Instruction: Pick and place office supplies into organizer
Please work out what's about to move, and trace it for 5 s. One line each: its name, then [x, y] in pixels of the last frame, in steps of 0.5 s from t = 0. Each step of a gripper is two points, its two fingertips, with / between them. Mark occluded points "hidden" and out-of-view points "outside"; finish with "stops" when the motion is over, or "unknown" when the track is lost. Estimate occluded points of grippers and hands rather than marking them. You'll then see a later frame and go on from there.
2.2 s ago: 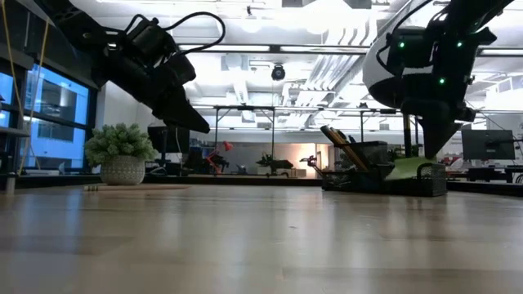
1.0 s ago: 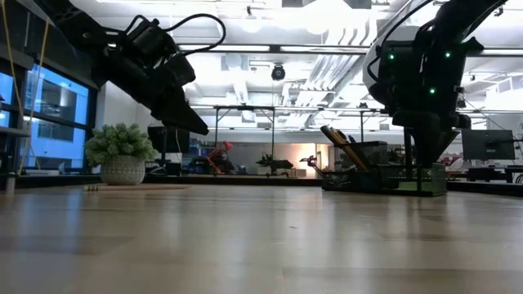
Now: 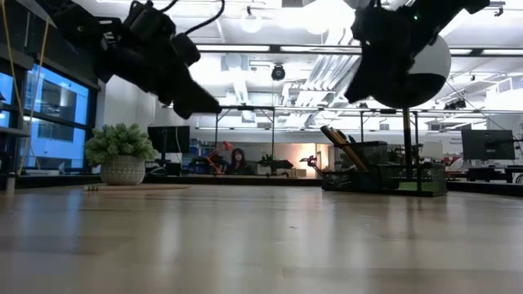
wooden pencil with green bands: [136, 187] [136, 187] [136, 187] [136, 187] [136, 187] [164, 166] [192, 145] [219, 123] [270, 203] [296, 211] [299, 208]
robot's left gripper: [220, 110]/[217, 106] [179, 143]/[181, 142] [143, 174]/[146, 174] [96, 173]/[102, 175] [92, 184]/[97, 187] [95, 190]/[95, 190] [130, 170]/[130, 170] [183, 123]/[183, 123] [187, 124]/[187, 124] [178, 125]/[178, 125] [179, 94]/[179, 94]
robot's right gripper: [345, 99]/[348, 104] [307, 77]/[309, 81] [273, 94]/[274, 95] [269, 103]/[267, 102] [266, 94]/[265, 96] [270, 99]/[268, 100] [266, 99]/[265, 97] [236, 109]/[235, 99] [236, 145]/[230, 135] [323, 206]/[305, 200] [321, 217]/[310, 209]

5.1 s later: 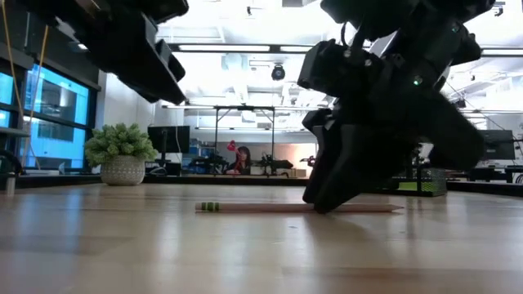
wooden pencil with green bands: [300, 207] [294, 205] [294, 205] [297, 143] [299, 81] hidden hidden [43, 198] stops
robot's left gripper: [186, 102]/[186, 102] [214, 134]/[214, 134] [213, 136]/[213, 136] [192, 110]/[192, 110] [199, 96]/[199, 96] [232, 38]/[231, 37] [271, 7]/outside [231, 67]/[226, 57] [121, 81]/[119, 79] [99, 47]/[99, 47] [101, 41]/[101, 41]
robot's right gripper: [316, 215]/[306, 207] [318, 219]/[315, 216] [334, 236]/[332, 235] [327, 242]/[325, 240] [306, 140]/[306, 140] [307, 13]/[307, 13] outside [276, 108]/[276, 108] [152, 114]/[152, 114] [82, 169]/[93, 168] [87, 205]/[94, 202]

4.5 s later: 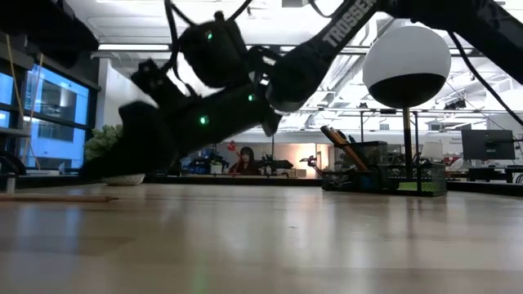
wooden pencil with green bands: [43, 198] [43, 198] [61, 192] [80, 186] [126, 190] [179, 196] [190, 198] [190, 198] [194, 198] [222, 159] [279, 64]
robot's left gripper: [99, 47]/[99, 47] [101, 41]/[101, 41] [99, 41]/[99, 41] [97, 44]/[97, 44] [94, 46]/[93, 46] [107, 20]/[106, 19] [110, 42]/[109, 41] [112, 46]/[111, 45] [112, 46]/[111, 45] [109, 47]/[108, 46] [145, 68]/[145, 67]
robot's right gripper: [82, 169]/[93, 168] [87, 205]/[94, 202] [94, 213]/[96, 212] [116, 192]/[117, 192] [211, 138]/[211, 138] [296, 80]/[296, 80] [239, 142]/[242, 144] [218, 199]/[223, 197] [217, 218]/[218, 217] [239, 173]/[240, 173] [309, 56]/[309, 56]

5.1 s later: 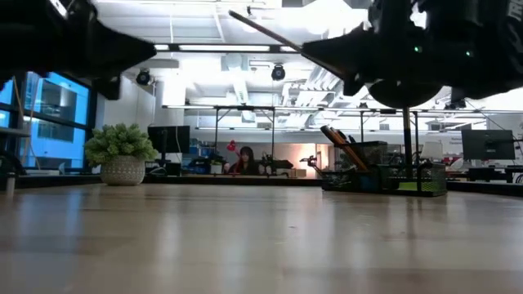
wooden pencil with green bands: [291, 45] [283, 29] [283, 26] [279, 33] [272, 42] [271, 62] [270, 82] [270, 102] [264, 110] [270, 102] [278, 94]
robot's left gripper: [155, 51]/[155, 50] [239, 39]/[238, 26] [256, 6]/outside [256, 14]/[257, 12] [258, 25]/[259, 24] [257, 54]/[257, 54] [271, 69]/[271, 69] [265, 82]/[265, 82] [262, 86]/[262, 86] [266, 79]/[266, 79] [266, 82]/[266, 80]
robot's right gripper: [303, 49]/[303, 49] [288, 26]/[288, 27] [289, 25]/[288, 26] [287, 36]/[286, 37] [285, 53]/[285, 55] [287, 74]/[285, 80] [283, 86]/[282, 92] [261, 95]/[261, 98] [263, 106]/[263, 106] [256, 94]/[256, 96] [259, 99]/[259, 99]

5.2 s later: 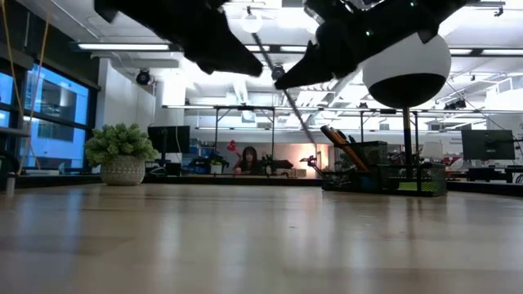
wooden pencil with green bands: [284, 89] [321, 86] [350, 95] [362, 114] [360, 125] [353, 140] [350, 149] stops
robot's left gripper: [262, 72]/[262, 69] [228, 70]/[227, 65] [224, 76]/[221, 69] [214, 92]/[210, 84] [209, 98]/[205, 91] [196, 116]/[190, 109] [131, 160]/[112, 151] outside outside outside outside
robot's right gripper: [272, 88]/[272, 88] [312, 70]/[313, 70] [345, 91]/[346, 91] [354, 106]/[354, 106] [355, 114]/[358, 114] [347, 111]/[350, 113] [340, 94]/[339, 98] [334, 113]/[332, 116] [327, 107]/[326, 109] stops

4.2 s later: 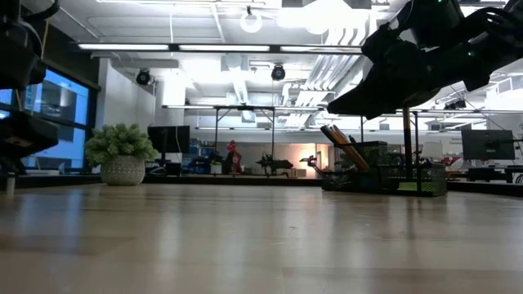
black pen: hidden hidden hidden hidden [88, 200] [88, 200] [88, 200] [88, 200] [116, 193] [173, 193] [183, 197]
robot's left gripper: outside outside outside outside [88, 143]/[86, 144] [63, 172]/[62, 172] [68, 182]/[35, 199] [80, 190]/[46, 207] [77, 207]/[74, 208] [112, 185]/[110, 185] [130, 168]/[130, 168]
robot's right gripper: [327, 107]/[326, 110] [328, 107]/[326, 110] [327, 108]/[325, 109] [326, 107]/[325, 109] [320, 85]/[318, 90] [247, 109]/[247, 113] [193, 106]/[194, 110] [187, 92]/[189, 96] [187, 91]/[188, 95] [185, 93]/[186, 98] [178, 148]/[185, 145]

